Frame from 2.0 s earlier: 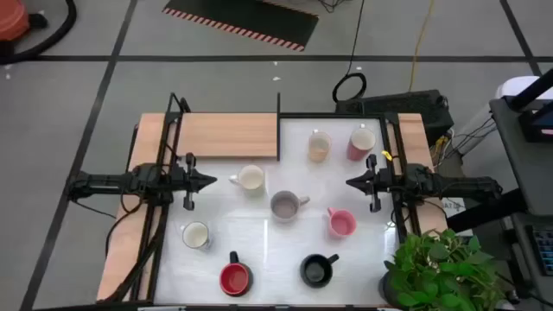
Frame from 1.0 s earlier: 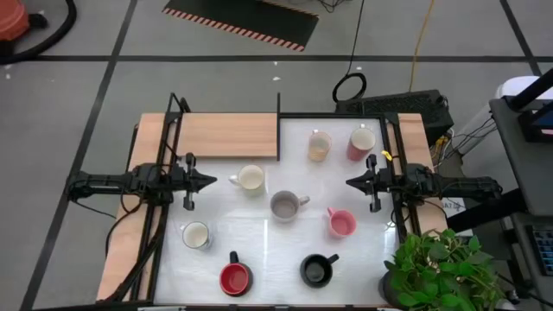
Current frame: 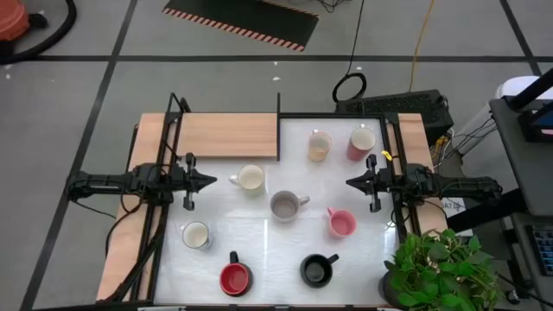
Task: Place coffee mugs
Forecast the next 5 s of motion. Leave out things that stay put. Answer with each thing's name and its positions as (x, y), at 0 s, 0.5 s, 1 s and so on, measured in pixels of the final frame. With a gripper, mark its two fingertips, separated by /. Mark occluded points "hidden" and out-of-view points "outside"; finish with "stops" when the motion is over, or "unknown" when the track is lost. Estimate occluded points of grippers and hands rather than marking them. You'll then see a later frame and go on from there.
robot's left gripper: (217, 180)/(217, 180) (217, 180)/(217, 180) (217, 180)/(217, 180) (217, 180)/(217, 180) (217, 180)/(217, 180) (217, 180)/(217, 180) (217, 179)/(217, 179) (213, 172)/(213, 172) (217, 157)/(217, 157) (235, 149)/(235, 151) (251, 172)/(250, 174)

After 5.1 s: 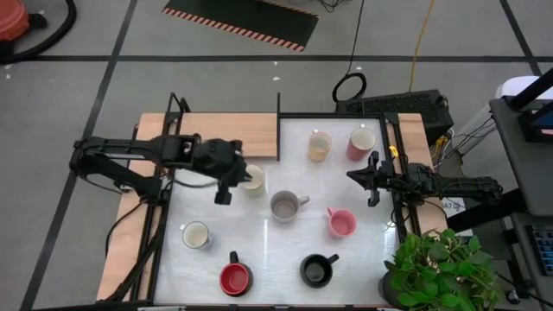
cream mug: (250, 179) (250, 179) (250, 179) (250, 179) (250, 178) (250, 178) (249, 176) (238, 164) (220, 134) (202, 116) (200, 107)
robot's left gripper: (253, 178)/(252, 182) (257, 177)/(254, 194) (251, 182)/(247, 200) (252, 185)/(247, 200) (253, 188)/(251, 192) (252, 187)/(251, 190) (245, 189)/(245, 190) (232, 174)/(232, 175) (220, 143)/(219, 143) (210, 118)/(210, 119) (210, 119)/(210, 120)
robot's right gripper: (346, 175)/(346, 175) (346, 175)/(346, 175) (346, 175)/(346, 175) (347, 175)/(347, 175) (347, 175)/(347, 175) (347, 175)/(347, 175) (347, 175)/(347, 175) (347, 171)/(347, 171) (348, 168)/(348, 168) (349, 165)/(349, 165) (350, 164)/(350, 164)

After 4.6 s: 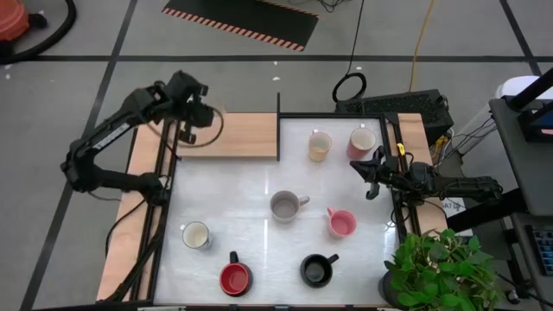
cream mug: (198, 112) (201, 105) (204, 98) (204, 84) (202, 73) (200, 78) (196, 98) (190, 113) (187, 117) stops
robot's left gripper: (211, 115)/(210, 116) (210, 118)/(210, 119) (211, 108)/(211, 109) (210, 86)/(210, 87) (202, 71)/(202, 72) (213, 74)/(214, 75) (207, 90)/(208, 91) (196, 106)/(197, 106) (192, 105)/(194, 106) (187, 96)/(195, 101) (194, 96)/(205, 104)

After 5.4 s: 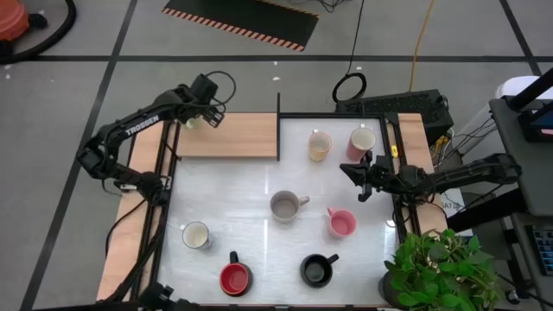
robot's left gripper: (200, 102)/(211, 110) (200, 121)/(207, 127) (195, 121)/(201, 126) (185, 117)/(192, 122) (185, 121)/(191, 126) (195, 123)/(201, 128) (204, 127)/(209, 132) (225, 135)/(230, 142) (230, 146)/(234, 154) (224, 169)/(227, 177) (236, 202)/(239, 209)
robot's right gripper: (339, 168)/(339, 168) (338, 168)/(338, 168) (332, 174)/(332, 174) (324, 180)/(324, 180) (322, 180)/(322, 180) (322, 180)/(322, 180) (321, 181)/(321, 181) (326, 174)/(326, 174) (307, 170)/(307, 170) (307, 165)/(307, 165) (305, 180)/(305, 180)

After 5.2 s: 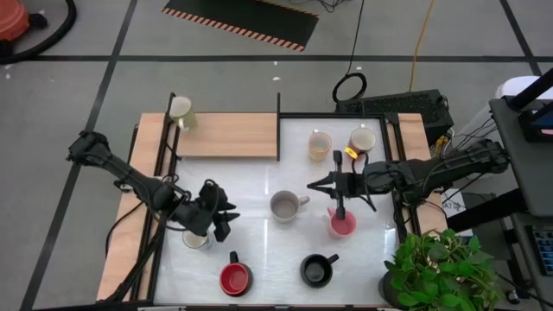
robot's left gripper: (237, 207)/(240, 215) (238, 203)/(242, 211) (241, 199)/(245, 207) (243, 197)/(246, 205) (244, 187)/(248, 195) (245, 186)/(249, 194) (245, 184)/(249, 191) stops
robot's right gripper: (307, 186)/(307, 186) (311, 189)/(311, 189) (321, 154)/(321, 154) (333, 137)/(337, 133) (340, 138)/(346, 131) (344, 140)/(352, 134) (345, 140)/(353, 134) (349, 141)/(358, 135) (342, 152)/(351, 144) (346, 150)/(348, 148) (345, 151)/(345, 151)

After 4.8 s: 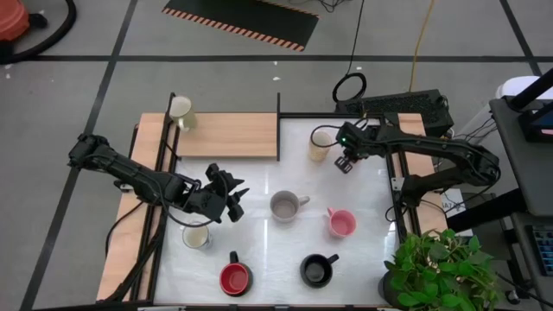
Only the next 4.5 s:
red and white mug: (359, 143) (348, 150) (315, 143) (280, 135) (249, 125) (239, 106) (232, 91) (239, 102) (247, 113) (253, 123)
robot's left gripper: (245, 181)/(249, 188) (245, 181)/(249, 188) (245, 181)/(249, 188) (241, 180)/(245, 189) (223, 174)/(227, 182) (219, 192)/(222, 200) (219, 193)/(222, 201) (219, 192)/(222, 200) (219, 191)/(223, 199) (220, 188)/(223, 196)
robot's right gripper: (348, 150)/(348, 150) (343, 156)/(343, 156) (330, 171)/(330, 171) (300, 158)/(300, 158) (248, 134)/(249, 133) (232, 118)/(232, 117) (231, 104)/(232, 103) (236, 111)/(236, 110) (241, 127)/(242, 125) (249, 129)/(249, 128)

